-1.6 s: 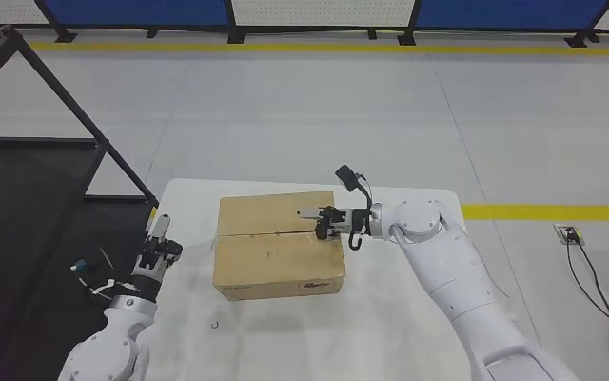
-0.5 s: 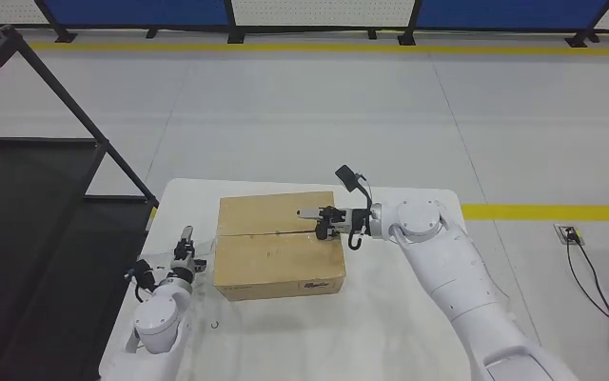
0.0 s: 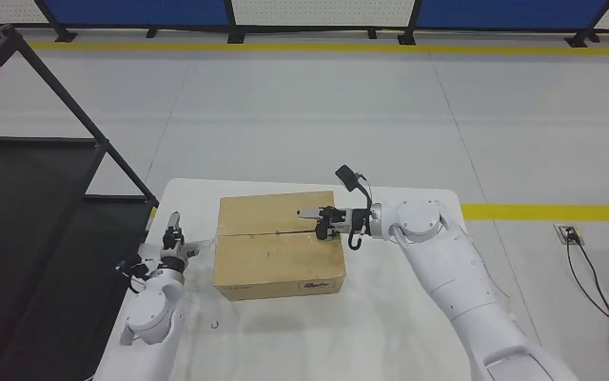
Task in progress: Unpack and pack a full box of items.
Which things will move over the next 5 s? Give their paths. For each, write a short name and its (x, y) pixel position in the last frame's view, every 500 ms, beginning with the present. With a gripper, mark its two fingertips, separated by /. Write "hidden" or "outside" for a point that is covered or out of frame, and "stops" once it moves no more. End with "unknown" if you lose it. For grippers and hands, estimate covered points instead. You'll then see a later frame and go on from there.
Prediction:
clear tape strip: (177, 248) (167, 238) (169, 230) (184, 225) (193, 223) (202, 220) (212, 214) (228, 215) (241, 216) (244, 217) (245, 219)
robot's left gripper: (191, 248)/(174, 213) (173, 232)/(146, 203) (151, 228)/(123, 202) (153, 218)/(134, 195) (165, 208)/(159, 185) (187, 204)/(203, 186) (215, 205)/(248, 194) (242, 204)/(283, 199) (261, 209)/(307, 212) (261, 211)/(308, 216) (257, 227)/(302, 232)
robot's right gripper: (299, 213)/(319, 230) (299, 213)/(319, 230) (299, 213)/(319, 230) (299, 213)/(319, 230) (307, 210)/(326, 229) (306, 218)/(326, 237) (304, 220)/(326, 239) (306, 221)/(327, 240) (312, 222)/(331, 238) (315, 225)/(334, 240) (312, 221)/(331, 236)

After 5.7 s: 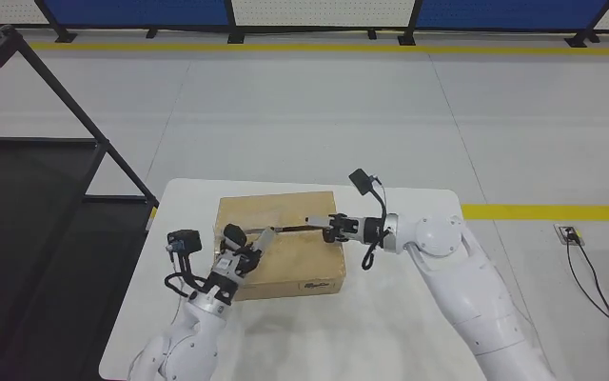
robot's left gripper: (233, 229)/(273, 230) (145, 245)/(159, 220) (142, 249)/(151, 222) (142, 249)/(151, 223) (142, 249)/(149, 223) (150, 250)/(159, 225) (141, 253)/(147, 228) (141, 253)/(147, 228) (141, 253)/(147, 228) (142, 252)/(149, 226) (147, 249)/(155, 223)
robot's right gripper: (307, 220)/(326, 230) (270, 249)/(294, 243) (232, 239)/(265, 241) (221, 230)/(257, 233) (223, 228)/(265, 205) (226, 228)/(275, 199) (243, 234)/(276, 182) (252, 230)/(277, 179) (250, 229)/(271, 182) (249, 209)/(251, 205) (250, 206)/(251, 206)

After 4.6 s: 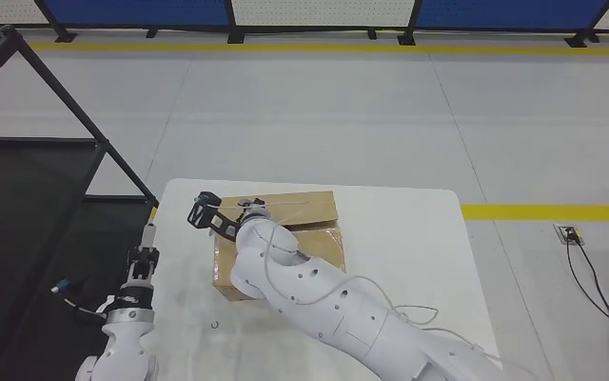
clear tape strip: (251, 225) (251, 225) (251, 225) (251, 222) (251, 220) (251, 219) (253, 224) (257, 224) (262, 222) stops
robot's left gripper: (143, 251)/(150, 226) (148, 248)/(156, 223) (156, 245)/(166, 221) (161, 244)/(173, 220) (164, 244)/(177, 221) (163, 243)/(175, 219) (165, 241)/(177, 218) (165, 242)/(177, 219) (161, 249)/(171, 227) (160, 252)/(169, 230) (165, 237)/(169, 213)
robot's right gripper: (248, 207)/(248, 206) (253, 207)/(254, 207) (265, 213)/(265, 213) (281, 211)/(281, 211) (270, 213)/(301, 210) (265, 218)/(324, 211) (273, 221)/(332, 214) (283, 211)/(343, 194) (289, 212)/(333, 176) (291, 210)/(316, 185) (299, 195)/(299, 195)

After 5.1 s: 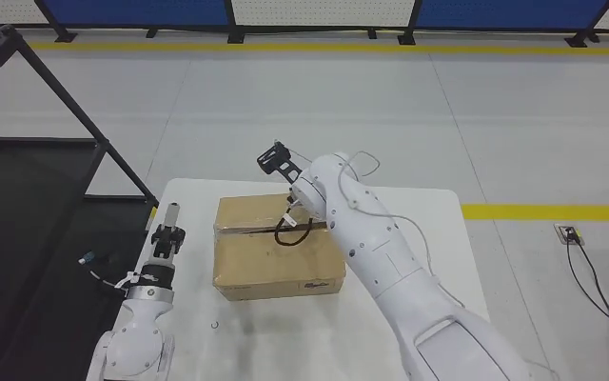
clear tape strip: (264, 221) (265, 220) (269, 221) (272, 221) (274, 221) (277, 222) (280, 223) stops
robot's left gripper: (171, 230)/(174, 205) (203, 215)/(205, 186) (212, 223)/(223, 195) (213, 223)/(224, 195) (213, 224)/(224, 196) stops
robot's right gripper: (298, 192)/(298, 192) (299, 192)/(299, 191) (308, 195)/(309, 195) (317, 190)/(317, 190) (319, 192)/(319, 192) (336, 209)/(337, 209) (331, 205)/(332, 205) (334, 202)/(334, 202) (334, 200)/(334, 200) (326, 211)/(362, 208) (321, 217)/(368, 211)

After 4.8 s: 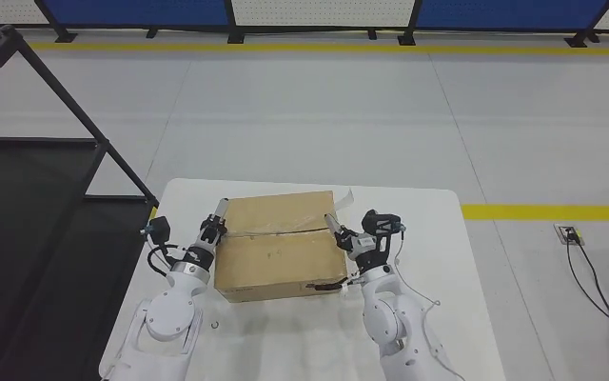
clear tape strip: (284, 223) (281, 223) (279, 223) (279, 223) (279, 224) (279, 224) (279, 224) (279, 224) (279, 224) (277, 222) (268, 212)
robot's left gripper: (215, 227)/(226, 199) (210, 225)/(216, 199) (198, 229)/(198, 203) (187, 235)/(182, 211) (178, 240)/(171, 215) (179, 234)/(174, 209) (179, 233)/(173, 208) (177, 234)/(171, 209) (168, 239)/(159, 215) (173, 249)/(166, 226) (177, 260)/(171, 238)
robot's right gripper: (323, 217)/(370, 213) (291, 221)/(343, 198) (284, 227)/(333, 203) (267, 214)/(311, 191) (271, 214)/(315, 197) (292, 225)/(336, 210) (314, 202)/(365, 197) (343, 205)/(385, 216) (338, 204)/(357, 211) (331, 200)/(331, 200) (305, 190)/(305, 190)

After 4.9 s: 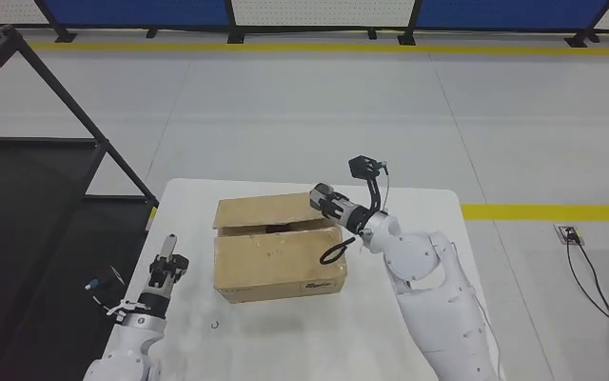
clear tape strip: (271, 215) (253, 201) (239, 192) (231, 191) (224, 190) (213, 189) (204, 187) (202, 194) (213, 199) (227, 188) (232, 181)
robot's left gripper: (177, 259)/(170, 236) (174, 264)/(166, 242) (172, 267)/(162, 246) (173, 267)/(163, 246) (172, 266)/(162, 246) (170, 268)/(158, 248) (171, 270)/(158, 251) (165, 270)/(151, 251) (159, 269)/(144, 250) (184, 246)/(156, 231) (233, 257)/(216, 240)
robot's right gripper: (310, 192)/(311, 192) (276, 184)/(277, 184) (250, 179)/(251, 178) (245, 170)/(246, 170) (230, 163)/(230, 163) (205, 159)/(206, 159) (198, 156)/(199, 155) (194, 158)/(194, 158) (202, 156)/(202, 156) (234, 126)/(234, 126) (249, 114)/(249, 114)

